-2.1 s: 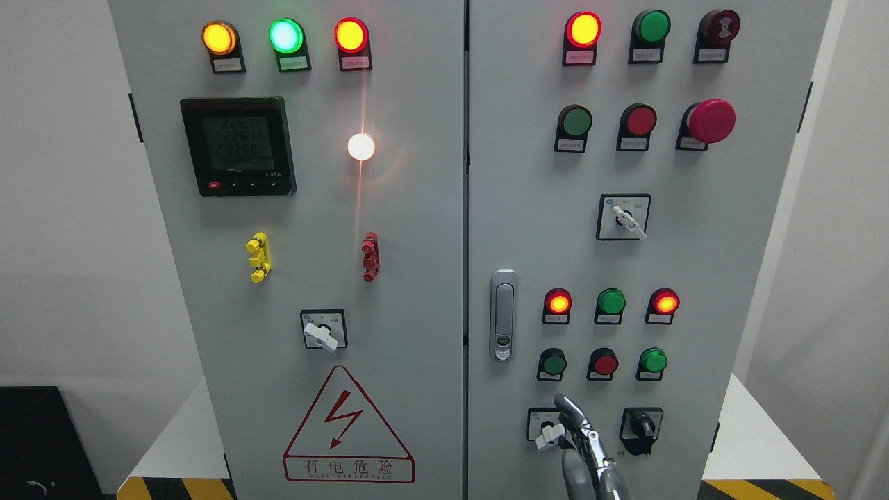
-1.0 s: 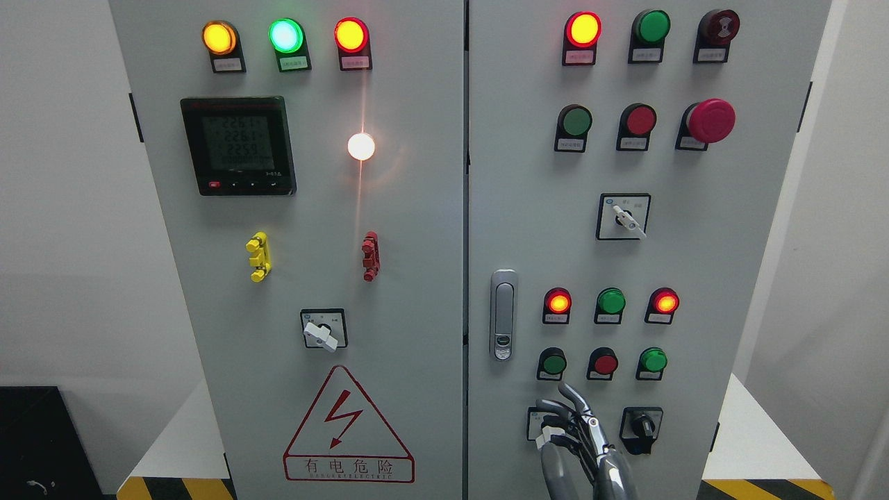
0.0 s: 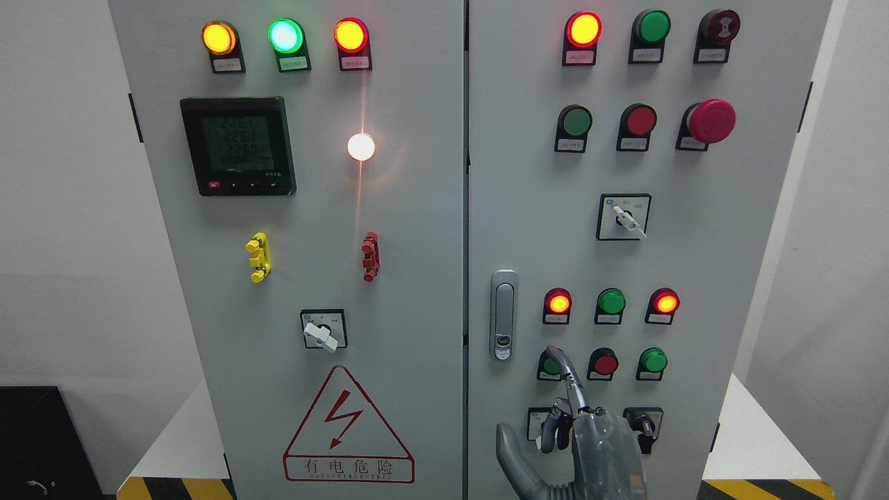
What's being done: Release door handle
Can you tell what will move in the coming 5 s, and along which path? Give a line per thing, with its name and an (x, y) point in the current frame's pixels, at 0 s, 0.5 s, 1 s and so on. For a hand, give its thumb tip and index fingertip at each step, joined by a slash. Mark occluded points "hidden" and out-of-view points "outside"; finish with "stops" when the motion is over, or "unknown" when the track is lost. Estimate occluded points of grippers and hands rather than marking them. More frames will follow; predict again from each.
grey robot hand: (501, 428)/(549, 350) (485, 430)/(528, 348) (474, 423)/(510, 339) (471, 420)/(501, 337) stops

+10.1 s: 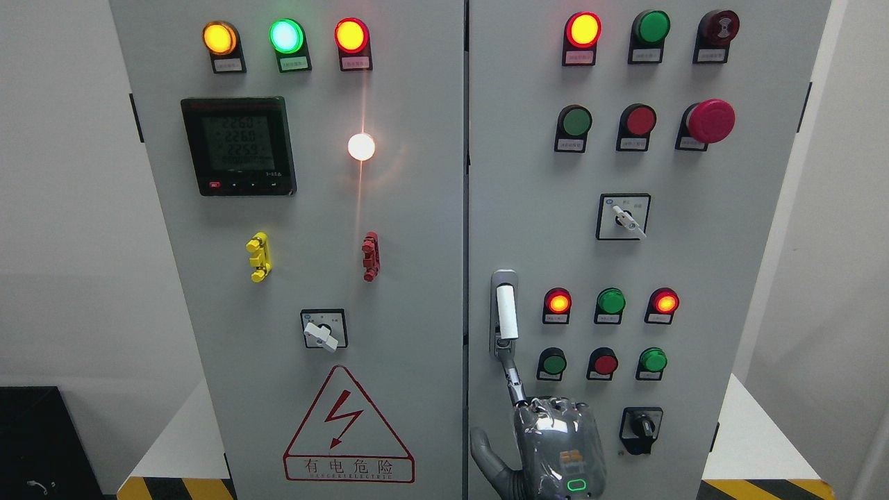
grey robot hand: (475, 431)/(501, 347) (474, 430)/(501, 346) (474, 428)/(501, 346) (474, 425)/(501, 346) (475, 421)/(500, 347) (477, 416)/(499, 351) (475, 421)/(501, 376) (474, 430)/(505, 403) (475, 438)/(512, 426) (473, 426)/(521, 436) (471, 397)/(529, 419)

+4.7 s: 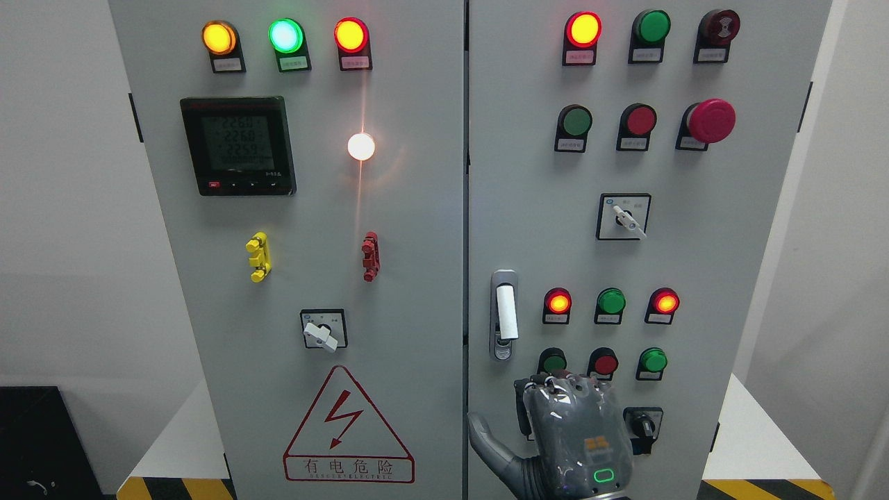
grey robot hand: (471, 415)/(526, 432) (471, 385)/(531, 410) (478, 357)/(533, 379) (485, 350)/(538, 375) (490, 340)/(542, 369) (492, 336)/(543, 367) (492, 334)/(543, 367) (494, 333)/(544, 367) stops

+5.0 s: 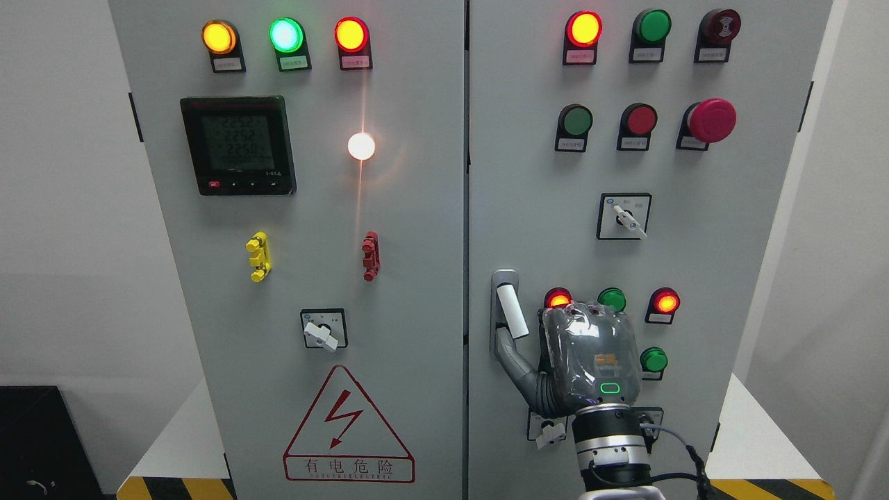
grey robot hand: (500, 329)/(545, 368) (501, 329)/(546, 368) (502, 329)/(546, 368) (504, 329)/(548, 368) (507, 330)/(551, 367) (508, 331)/(553, 367) (509, 330)/(553, 367) (511, 329)/(555, 366) (514, 328)/(558, 365) stops

